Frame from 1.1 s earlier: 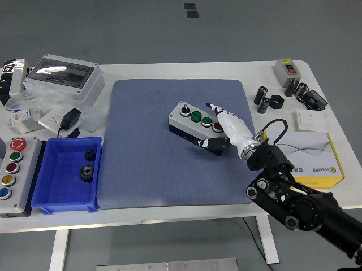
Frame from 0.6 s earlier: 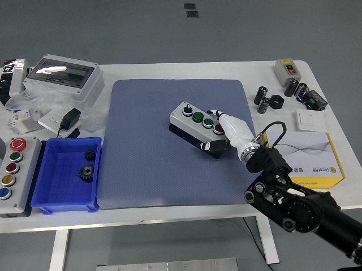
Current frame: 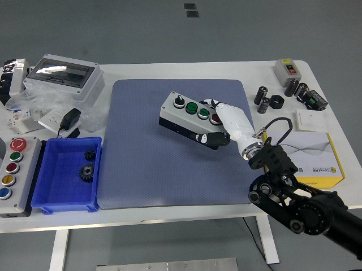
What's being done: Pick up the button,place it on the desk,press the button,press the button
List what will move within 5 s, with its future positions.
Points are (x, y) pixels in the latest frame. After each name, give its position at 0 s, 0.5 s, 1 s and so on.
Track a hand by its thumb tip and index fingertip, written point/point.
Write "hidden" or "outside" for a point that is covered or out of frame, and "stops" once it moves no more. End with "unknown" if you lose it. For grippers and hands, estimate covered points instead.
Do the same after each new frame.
grey push-button box: (194, 120) (171, 149) (180, 154) (182, 155) (187, 154) (187, 154) (187, 154) (187, 154) (186, 154) stops
white and black robot hand: (191, 136)/(200, 102) (177, 167)/(169, 128) (185, 171)/(179, 135) (187, 170)/(180, 135) (188, 158)/(181, 120) (202, 142)/(198, 104) (215, 157)/(210, 122) (215, 154)/(207, 144) (211, 141)/(200, 135) (210, 124)/(199, 115) (226, 95)/(221, 82)

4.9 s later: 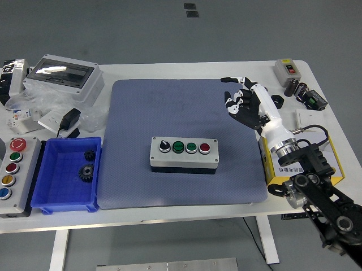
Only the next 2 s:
white and black robot hand: (227, 93)/(221, 80) (221, 103)/(222, 91) (254, 91)/(239, 89) (270, 85)/(252, 83) (281, 81)/(261, 78)

